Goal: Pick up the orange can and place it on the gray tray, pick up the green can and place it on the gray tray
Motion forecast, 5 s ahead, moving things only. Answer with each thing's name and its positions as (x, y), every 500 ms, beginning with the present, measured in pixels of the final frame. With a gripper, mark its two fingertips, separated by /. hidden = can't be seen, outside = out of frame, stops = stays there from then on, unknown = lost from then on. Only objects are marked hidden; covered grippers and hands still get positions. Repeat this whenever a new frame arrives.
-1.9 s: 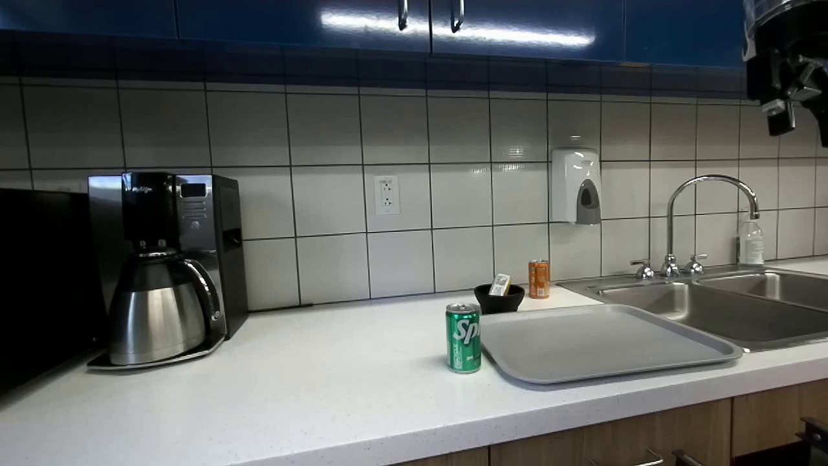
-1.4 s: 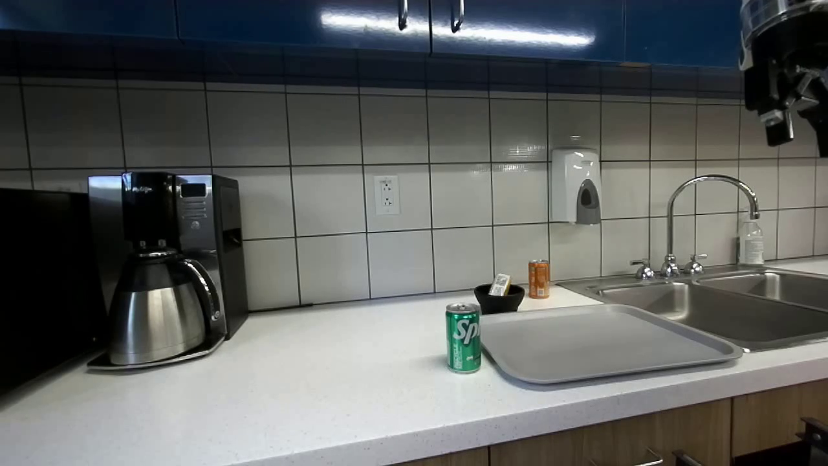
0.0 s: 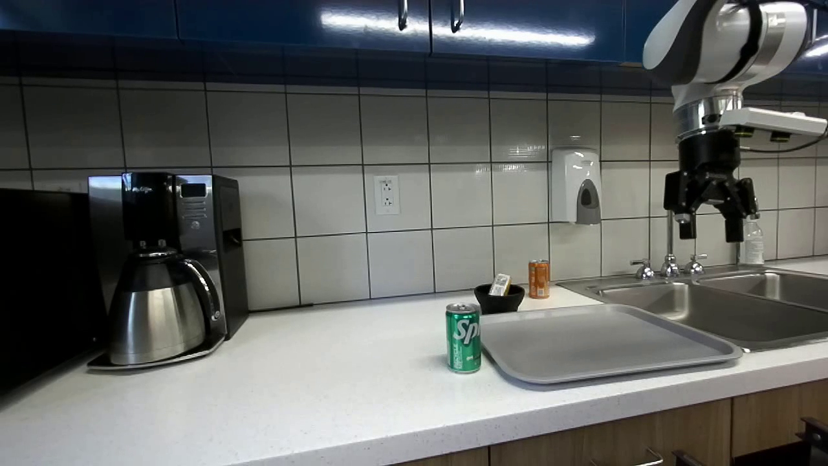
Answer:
gripper: (731, 241)/(691, 239) (683, 247)/(646, 244) (651, 246)/(618, 246) (635, 254)/(604, 256) (616, 258)/(587, 261) (603, 255)/(575, 257) (589, 251)/(561, 253) (582, 248)/(554, 250) stops

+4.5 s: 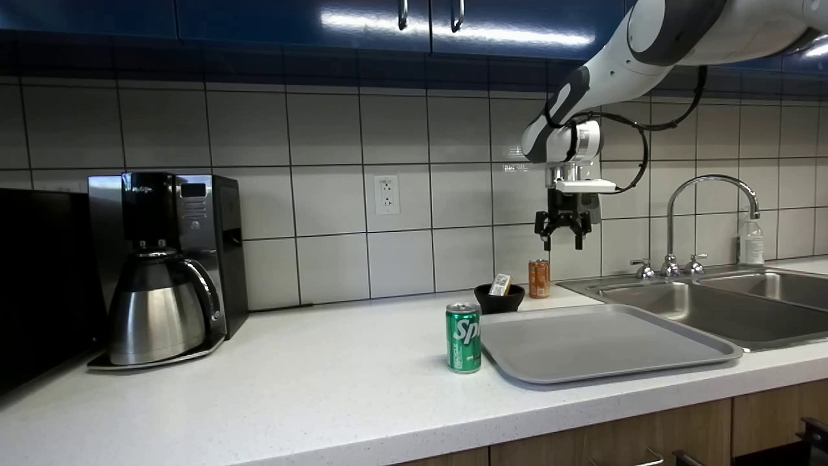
gripper: (578, 249)/(550, 251) (578, 250)/(550, 252) (573, 256)/(546, 258) (568, 264)/(542, 267) (565, 266)/(538, 270) (560, 267)/(534, 270) (555, 269)/(530, 272) (553, 272)/(528, 275) (552, 277)/(528, 281) stops

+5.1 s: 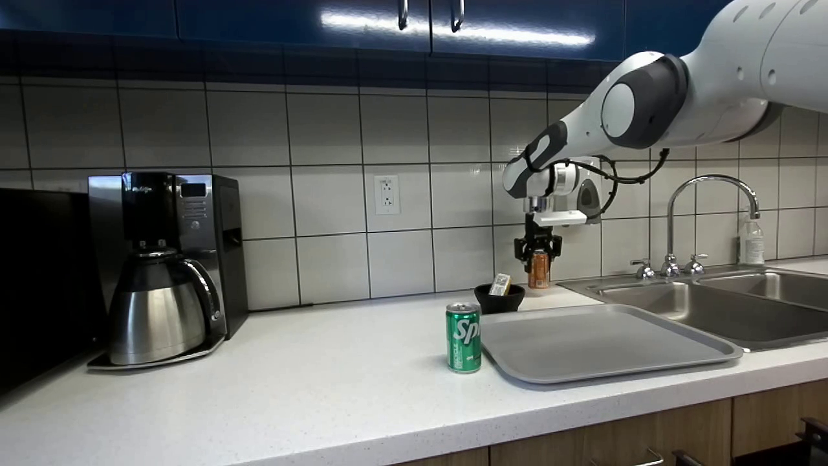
orange can: (538, 269) (543, 261) (548, 260) (554, 260) (568, 269) (584, 277) (591, 287) (593, 294) (592, 300) stops
gripper: (546, 271)/(529, 273) (551, 262)/(534, 264) (557, 263)/(540, 266) (562, 261)/(543, 264) (577, 270)/(558, 273) (593, 276)/(571, 281) (602, 288)/(579, 293) (602, 293)/(579, 298) (604, 296)/(574, 301) (604, 286)/(571, 292) (606, 272)/(573, 278)

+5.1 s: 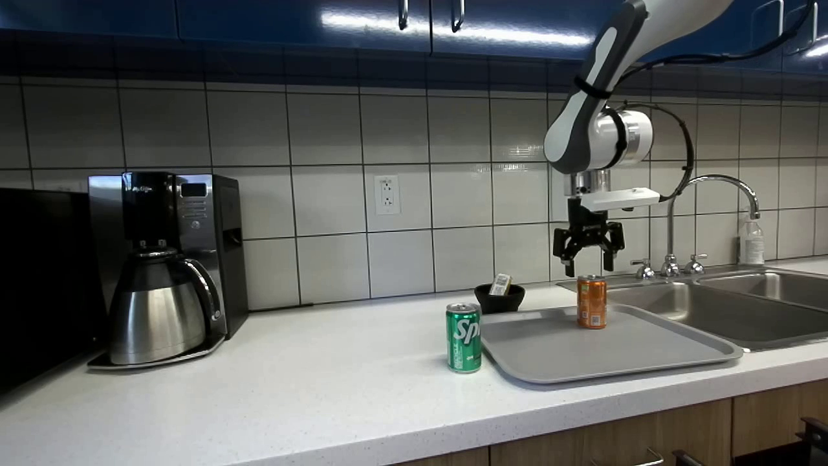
gripper: (606, 269)/(572, 276) (605, 261)/(570, 268) (590, 263)/(556, 270) (549, 269)/(510, 274) (515, 273)/(472, 280) (495, 275)/(451, 282) (482, 289)/(437, 295) (482, 301)/(437, 307) (482, 308)/(437, 316) (482, 311)/(437, 319) (490, 316)/(444, 325)

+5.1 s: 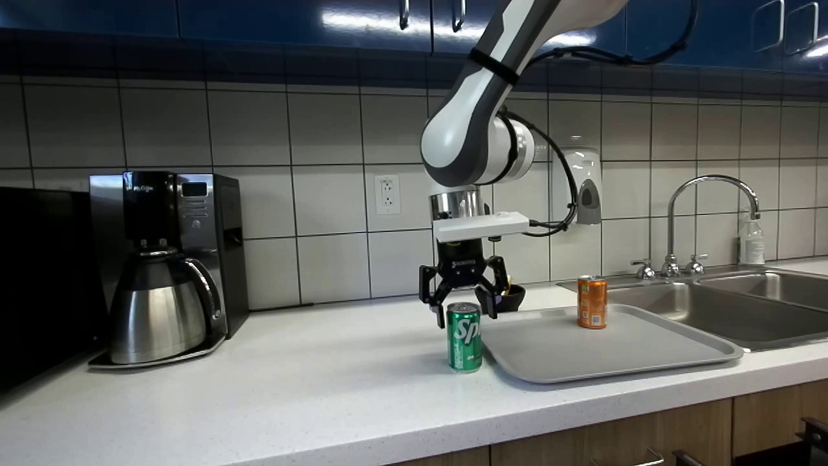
green Sprite can: (463, 338) (463, 338) (463, 338) (463, 338) (463, 338) (463, 338) (463, 338) (464, 337) (466, 337) (457, 325) (467, 298)
gripper: (490, 316)/(445, 326) (496, 322)/(450, 332) (496, 326)/(450, 337) (495, 328)/(449, 339) (490, 326)/(445, 336) (490, 327)/(445, 336) (490, 327)/(445, 336) (487, 332)/(450, 340) (483, 334)/(452, 342) (474, 322)/(444, 331) (483, 296)/(453, 303)

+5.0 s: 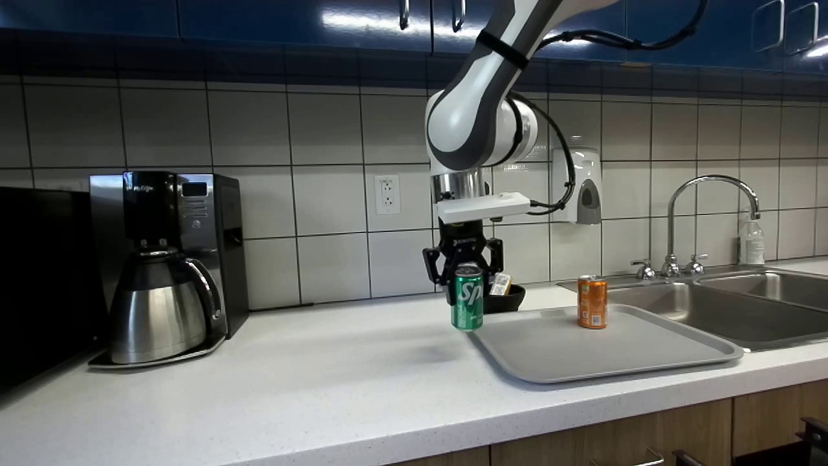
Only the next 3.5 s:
green Sprite can: (467, 298) (497, 294) (513, 304) (526, 315) (528, 324) stops
gripper: (483, 296)/(453, 303) (514, 292)/(485, 299) (534, 300)/(504, 307) (541, 314)/(511, 321) (545, 312)/(506, 322) (535, 283)/(491, 292) (531, 257)/(489, 267) (539, 252)/(493, 263)

